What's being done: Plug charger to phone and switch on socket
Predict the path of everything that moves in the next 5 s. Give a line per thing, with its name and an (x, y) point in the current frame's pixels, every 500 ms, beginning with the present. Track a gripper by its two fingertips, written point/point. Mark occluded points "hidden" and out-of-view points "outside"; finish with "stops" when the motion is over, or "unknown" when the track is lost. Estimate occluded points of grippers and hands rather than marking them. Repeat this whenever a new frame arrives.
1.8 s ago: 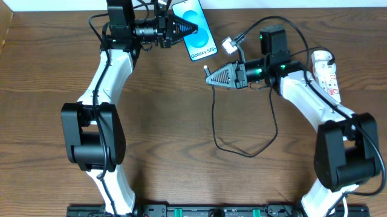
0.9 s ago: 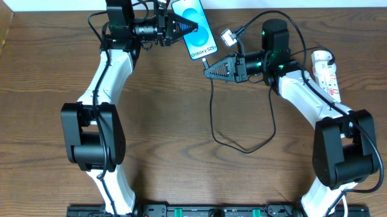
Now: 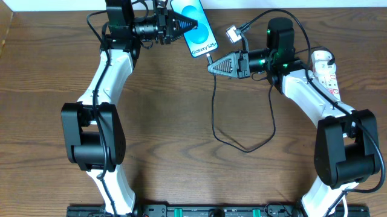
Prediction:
blue Galaxy phone: (194, 26) (194, 26) (194, 25) (195, 25) (197, 25) (197, 25) (197, 24) (197, 24) (197, 24) (193, 25) (188, 38)
robot's left gripper: (196, 26)/(196, 25) (196, 26)/(196, 25) (197, 25)/(197, 24) (198, 24)/(198, 24) (199, 25)/(200, 25) (200, 25)/(200, 25) (201, 25)/(201, 25) (200, 24)/(201, 24) (201, 24)/(201, 24) (194, 24)/(194, 23) (191, 38)/(191, 38)
robot's right gripper: (209, 69)/(209, 69) (209, 68)/(209, 68) (209, 69)/(209, 69) (209, 69)/(209, 69) (210, 69)/(210, 69) (212, 67)/(212, 67) (212, 66)/(212, 66) (211, 64)/(211, 64) (211, 63)/(211, 63) (215, 62)/(214, 61) (232, 53)/(232, 55)

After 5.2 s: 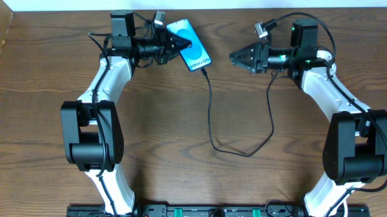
blue Galaxy phone: (189, 45) (181, 71) (172, 93) (167, 94) (168, 95) (169, 98) (170, 99) stops
black charger cable: (270, 111) (273, 120) (273, 129) (266, 134) (266, 134) (266, 135) stops
robot's left gripper: (189, 45)/(190, 45) (183, 74)/(184, 73) (171, 91)/(172, 90) (168, 89)/(169, 89) (169, 96)/(170, 96) (170, 97)/(171, 97) (170, 98)/(171, 97) (170, 100)/(172, 99) (167, 100)/(174, 99) (161, 102)/(171, 101) (156, 102)/(167, 100)
robot's right gripper: (231, 58)/(233, 62) (234, 77)/(242, 81) (238, 87)/(247, 89) (230, 96)/(240, 97) (224, 101)/(235, 101) stops

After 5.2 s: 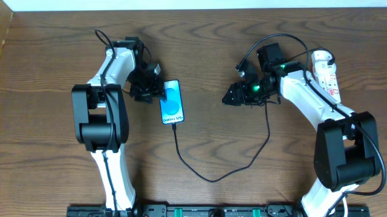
robot's left gripper: (152, 100)/(165, 99) (126, 62)/(153, 61) (120, 57)/(149, 56) stops
robot's right gripper: (224, 101)/(236, 101) (224, 101)/(236, 101) (224, 100)/(236, 100) (225, 99)/(236, 100) (243, 87)/(255, 87) (306, 82)/(307, 82) (347, 62)/(347, 62) (351, 49)/(351, 49) (355, 68)/(355, 68) (347, 73)/(347, 73) (340, 73)/(340, 73)

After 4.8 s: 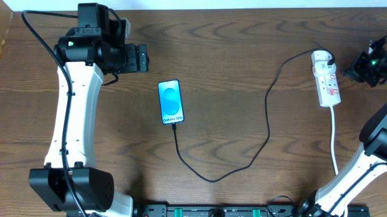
robot's right gripper: (345, 71)/(345, 71) (338, 74)/(338, 74) (336, 74)/(336, 74) (336, 74)/(336, 74) (334, 75)/(334, 75) (334, 75)/(334, 75) (334, 74)/(334, 74) (328, 77)/(328, 77) (329, 77)/(329, 77) (337, 73)/(337, 73) (335, 73)/(335, 73)

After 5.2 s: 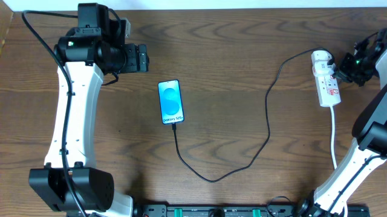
robot's right gripper: (334, 74)/(334, 74) (333, 75)/(333, 75) (316, 80)/(316, 80) (327, 75)/(327, 75) (339, 71)/(339, 71) (337, 75)/(337, 75) (338, 71)/(338, 71) (334, 73)/(334, 73) stops

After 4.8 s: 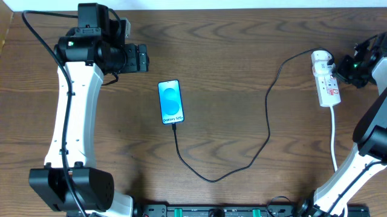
robot's right gripper: (333, 74)/(333, 74) (333, 74)/(333, 74) (332, 77)/(332, 77) (331, 76)/(331, 76) (351, 46)/(352, 46) (297, 73)/(330, 69) (298, 74)/(331, 70) (298, 74)/(331, 70) (298, 74)/(331, 70) (298, 74)/(331, 70) (295, 60)/(330, 52)

